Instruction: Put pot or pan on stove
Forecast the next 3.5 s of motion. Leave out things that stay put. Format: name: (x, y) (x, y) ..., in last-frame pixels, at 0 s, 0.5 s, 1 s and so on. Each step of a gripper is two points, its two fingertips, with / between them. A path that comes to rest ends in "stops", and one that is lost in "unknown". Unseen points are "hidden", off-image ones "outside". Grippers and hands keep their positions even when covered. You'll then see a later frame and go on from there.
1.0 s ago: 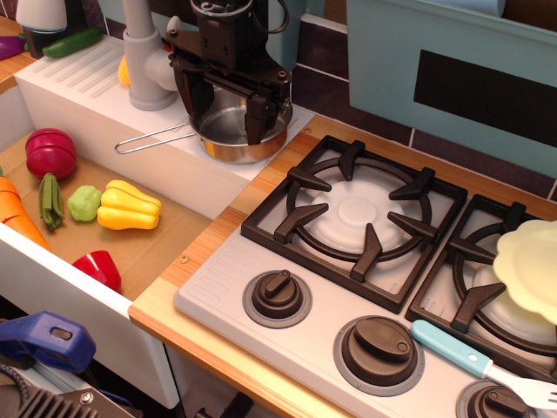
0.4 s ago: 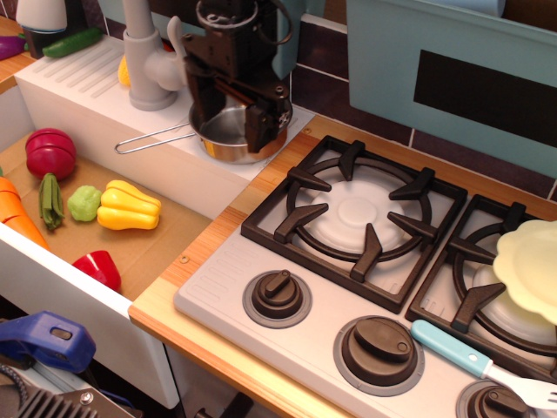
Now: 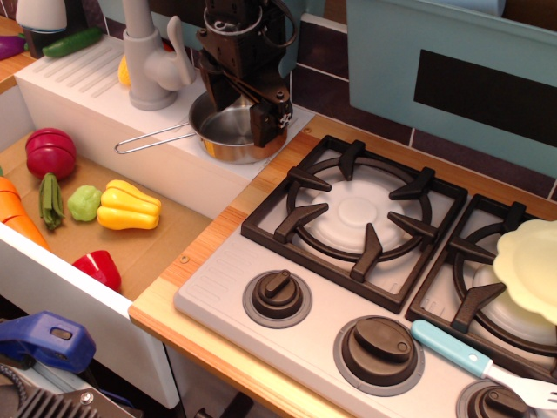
small silver pot with wire handle: (237, 125) (237, 125) (237, 125) (213, 124) (236, 120) (291, 151) (345, 170) (345, 174)
black robot gripper: (219, 111)/(260, 147) (226, 127)/(262, 160) (233, 143)/(263, 172) (239, 152)/(251, 165) (283, 149)/(290, 157) (346, 171)/(357, 181) (399, 189)/(415, 199) (381, 200)/(426, 222)

